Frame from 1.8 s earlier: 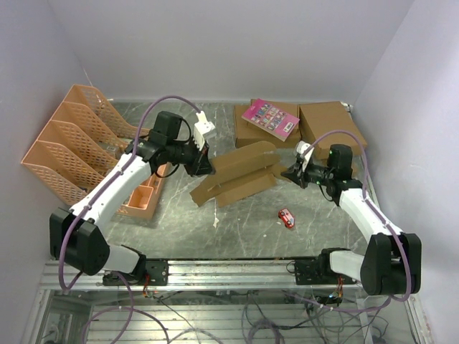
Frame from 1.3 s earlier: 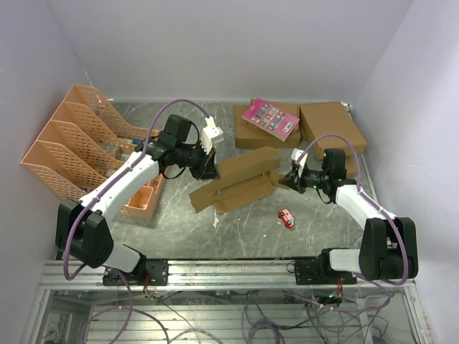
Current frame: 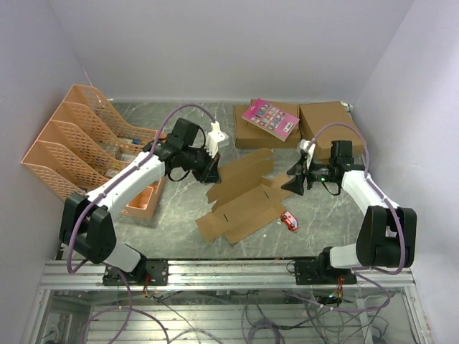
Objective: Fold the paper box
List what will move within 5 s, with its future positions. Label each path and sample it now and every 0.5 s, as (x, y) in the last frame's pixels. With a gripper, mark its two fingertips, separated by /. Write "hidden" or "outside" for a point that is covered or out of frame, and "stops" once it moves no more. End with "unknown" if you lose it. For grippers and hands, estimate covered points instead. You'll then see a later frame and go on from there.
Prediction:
brown cardboard folding box: (243, 197) (244, 195) (245, 191) (244, 178) (235, 162) (232, 161) (233, 174) (233, 180) (234, 184) (234, 188) (234, 190)
robot's left gripper: (221, 182)/(221, 182) (221, 179)/(221, 179) (221, 175)/(221, 175) (219, 167)/(219, 167) (207, 145)/(207, 145) (210, 148)/(210, 148) (215, 170)/(215, 170) (220, 181)/(220, 181) (222, 186)/(222, 186) (221, 190)/(221, 190) (221, 196)/(221, 196)
robot's right gripper: (282, 186)/(287, 173) (283, 184)/(292, 175) (283, 177)/(283, 177) (270, 171)/(270, 170) (274, 152)/(275, 151) (271, 157)/(272, 156) (271, 164)/(271, 163) (270, 171)/(271, 171) (273, 179)/(274, 178) (274, 183)/(274, 182) (273, 186)/(274, 185)

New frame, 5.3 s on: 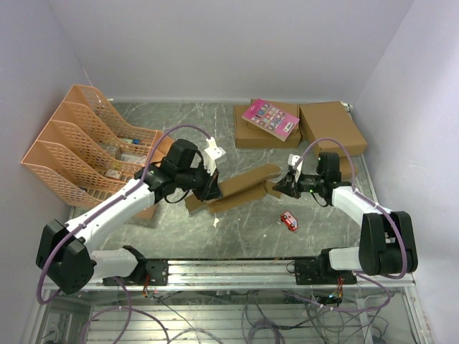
brown cardboard folding box: (235, 189) (228, 191) (219, 187) stops
robot's left gripper: (222, 195)/(222, 195) (217, 196)/(217, 196) (207, 187)/(207, 187) (208, 191)/(208, 191) (209, 191)/(209, 191) (209, 191)/(209, 191) stops
robot's right gripper: (273, 188)/(273, 186) (261, 186)/(262, 185) (251, 175)/(252, 174) (250, 179)/(251, 177) (251, 184)/(254, 176) (251, 183)/(252, 176) (249, 179)/(249, 176) (248, 183)/(248, 182) (247, 177)/(247, 177) (247, 174)/(249, 171) (246, 180)/(248, 174)

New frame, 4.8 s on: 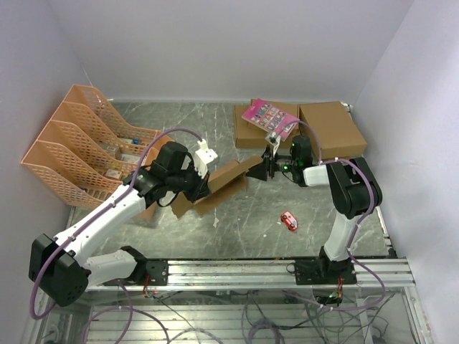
brown cardboard folding box: (217, 186) (220, 187) (221, 187) (221, 187) (220, 187) (218, 186) (217, 185) (216, 179) (218, 178) (226, 189) (232, 199)
robot's left gripper: (210, 193)/(210, 193) (212, 196)/(212, 196) (214, 196)/(214, 196) (213, 194)/(213, 194) (212, 193)/(212, 193) (212, 194)/(212, 194) (211, 193)/(211, 193) (202, 179)/(203, 180) (192, 167)/(201, 173) (189, 167)/(201, 174) (185, 167)/(203, 174)
robot's right gripper: (246, 174)/(248, 168) (247, 182)/(248, 175) (247, 181)/(249, 174) (247, 180)/(250, 174) (245, 181)/(247, 177) (243, 180)/(246, 175) (243, 178)/(244, 177) (243, 174)/(244, 173) (243, 164)/(244, 164) (251, 182)/(252, 181) (257, 188)/(258, 187)

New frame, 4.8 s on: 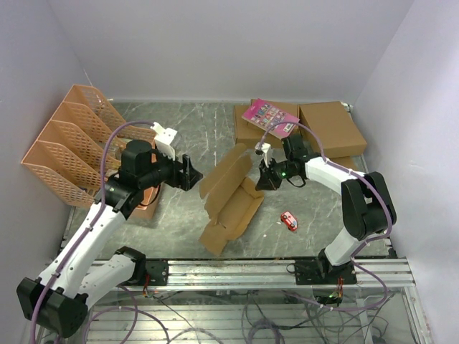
robot's left gripper: (184, 166)/(201, 174) (191, 167)/(207, 173) (203, 173)/(220, 180) (223, 183)/(223, 183) stops

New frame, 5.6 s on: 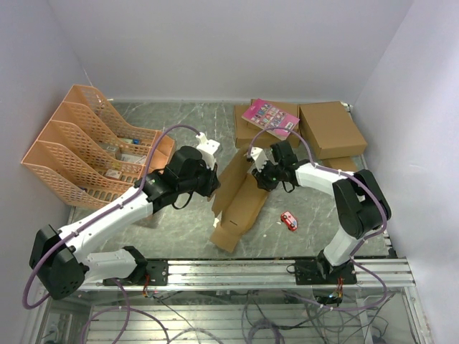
brown cardboard folding box: (238, 200) (236, 199) (237, 200) (236, 200) (236, 199) (237, 194) (238, 191) (237, 189) (235, 190) (236, 186) (243, 185)
robot's left gripper: (219, 184)/(219, 184) (221, 186)/(221, 186) (221, 186)/(221, 186) (220, 185)/(220, 185) (219, 183)/(219, 183) (222, 174)/(222, 174) (227, 170)/(227, 170) (229, 175)/(229, 175) (231, 181)/(231, 181) (226, 173)/(226, 173) (228, 169)/(228, 169)
robot's right gripper: (258, 186)/(260, 183) (255, 185)/(259, 179) (256, 184)/(257, 183) (254, 187)/(257, 182) (259, 182)/(265, 172) (271, 177)/(277, 163) (279, 196)/(279, 180) (274, 204)/(274, 203) (271, 186)/(270, 185) (288, 183)/(289, 170) (281, 166)/(286, 142)

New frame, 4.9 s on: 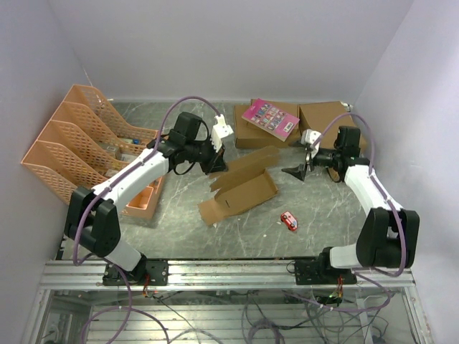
brown cardboard folding box: (242, 186) (246, 183) (246, 184) (245, 184) (247, 185) (250, 187) (251, 187) (253, 187) (255, 187) stops
robot's left gripper: (228, 170)/(228, 170) (230, 168)/(230, 168) (231, 168)/(231, 168) (230, 168)/(230, 168) (196, 160)/(211, 170) (189, 188)/(204, 188) (205, 193)/(211, 193) (214, 192)/(214, 192) (218, 191)/(218, 191) (224, 192)/(224, 192) (226, 190)/(230, 192)
robot's right gripper: (282, 169)/(288, 145) (275, 170)/(275, 148) (269, 167)/(268, 158) (269, 166)/(269, 165) (278, 169)/(278, 168) (280, 171)/(280, 170) (281, 172)/(281, 171) (281, 173)/(281, 172) (281, 174)/(281, 173) stops

